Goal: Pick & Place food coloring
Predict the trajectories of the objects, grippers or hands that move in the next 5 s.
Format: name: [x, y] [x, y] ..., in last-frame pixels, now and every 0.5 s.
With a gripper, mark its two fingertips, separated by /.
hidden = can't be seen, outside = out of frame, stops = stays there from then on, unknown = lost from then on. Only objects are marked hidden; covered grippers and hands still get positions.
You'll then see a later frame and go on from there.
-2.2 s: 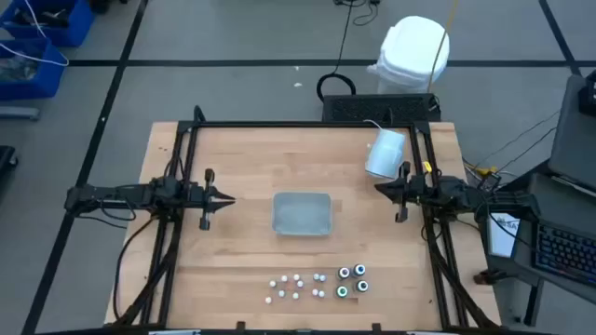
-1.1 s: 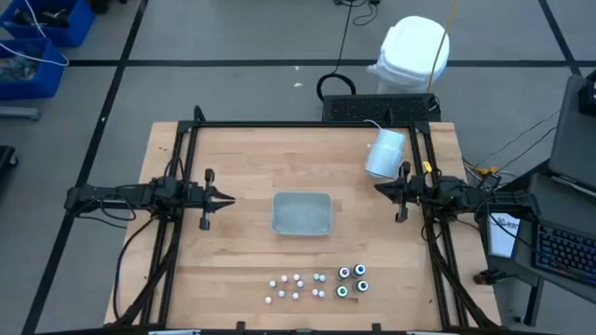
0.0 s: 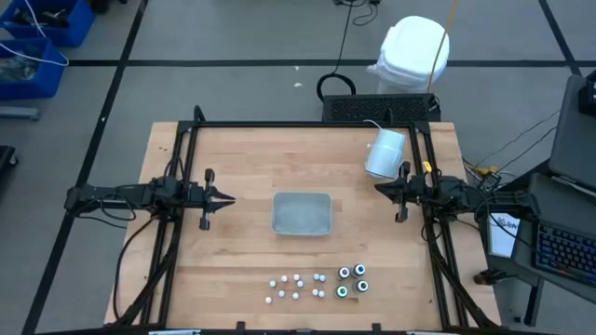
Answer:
robot's left gripper: [236, 200]/[236, 202] [236, 200]/[236, 202] [236, 200]/[236, 202] [236, 198]/[236, 201] [236, 198]/[236, 200] [236, 194]/[236, 196] [236, 192]/[236, 194] [236, 191]/[236, 194] [235, 186]/[236, 188] stops
robot's right gripper: [373, 189]/[373, 189] [373, 189]/[373, 189] [372, 189]/[372, 189] [373, 189]/[373, 189] [377, 186]/[377, 186] [379, 210]/[378, 207] [384, 272]/[384, 270] [384, 300]/[384, 297] [371, 301]/[371, 287] [367, 293]/[368, 277] [360, 293]/[361, 277]

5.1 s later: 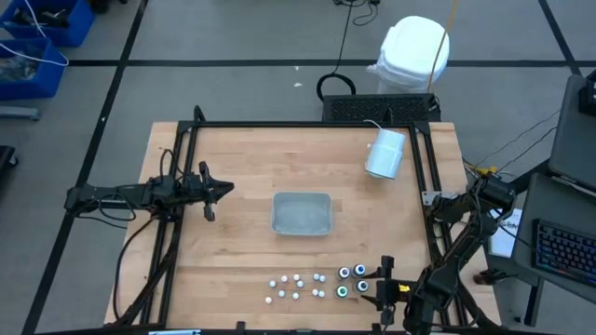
dark food coloring bottle: [361, 287] [360, 287] [359, 288] [356, 281] [350, 260] [309, 220] [285, 205] stops
robot's right gripper: [360, 294]/[361, 278] [359, 294]/[360, 278] [359, 293]/[358, 285] [358, 301]/[357, 293] [355, 267]/[354, 258] [307, 217]/[307, 208] [277, 207]/[277, 200] stops

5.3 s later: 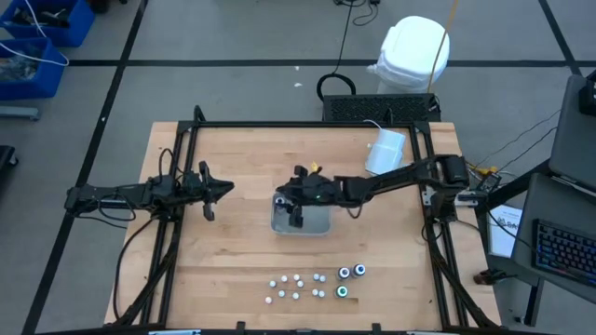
blue food coloring bottle: [359, 271] [359, 271] [359, 271] [359, 271] [359, 271] [359, 271] [355, 261] [351, 251] [347, 241] [312, 223] [290, 220]
robot's right gripper: [274, 202]/[276, 191] [315, 219]/[314, 204] [358, 254]/[356, 241] [363, 269]/[359, 253] [364, 275]/[359, 258] [358, 280]/[354, 263] [358, 277]/[355, 265] [358, 271]/[356, 264] [348, 244]/[347, 235] [310, 224]/[311, 216] [287, 219]/[287, 212]

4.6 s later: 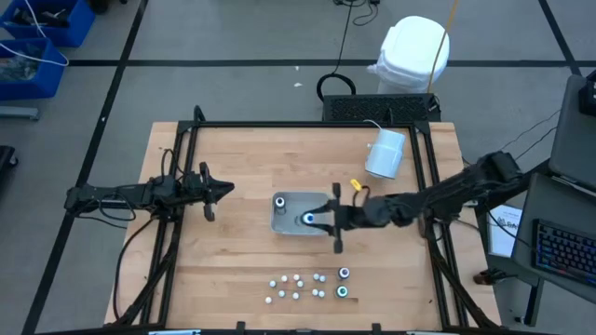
blue food coloring bottle: [304, 220] [286, 220] [281, 217] stops
robot's right gripper: [304, 222]/[304, 214] [282, 221]/[282, 214] [277, 218]/[278, 211] [277, 218]/[278, 211] [276, 219]/[277, 213] [276, 218]/[277, 210] [276, 220]/[278, 209] [275, 221]/[277, 208] [275, 217]/[277, 204] [274, 212]/[276, 198] [304, 225]/[303, 210]

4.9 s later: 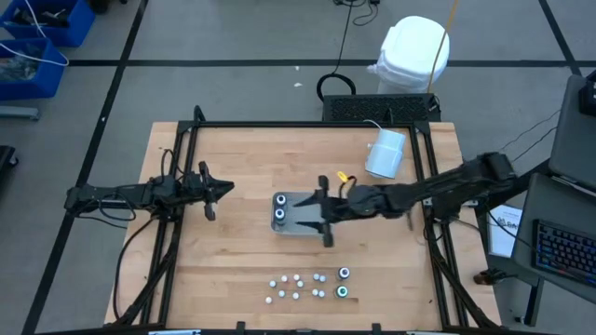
robot's right gripper: [295, 221]/[295, 206] [340, 241]/[337, 227] [358, 260]/[353, 246] [348, 271]/[342, 254] [344, 279]/[338, 263] [340, 271]/[335, 254] [340, 273]/[335, 257] [341, 275]/[334, 259] [340, 273]/[334, 258] [335, 275]/[330, 261] [334, 272]/[331, 264]

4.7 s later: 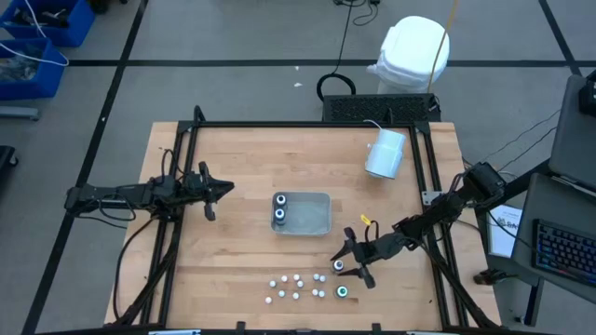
purple food coloring bottle: [337, 267] [337, 268] [320, 231] [304, 212] [296, 204] [295, 203] [291, 200] [290, 203] stops
robot's right gripper: [335, 275]/[330, 261] [333, 272]/[330, 265] [314, 233]/[314, 224] [295, 206]/[296, 199] [290, 201]/[291, 195] [289, 201]/[290, 194] [285, 201]/[286, 195] [284, 205]/[285, 197] [283, 208]/[284, 196] [302, 208]/[302, 194] [333, 257]/[329, 247]

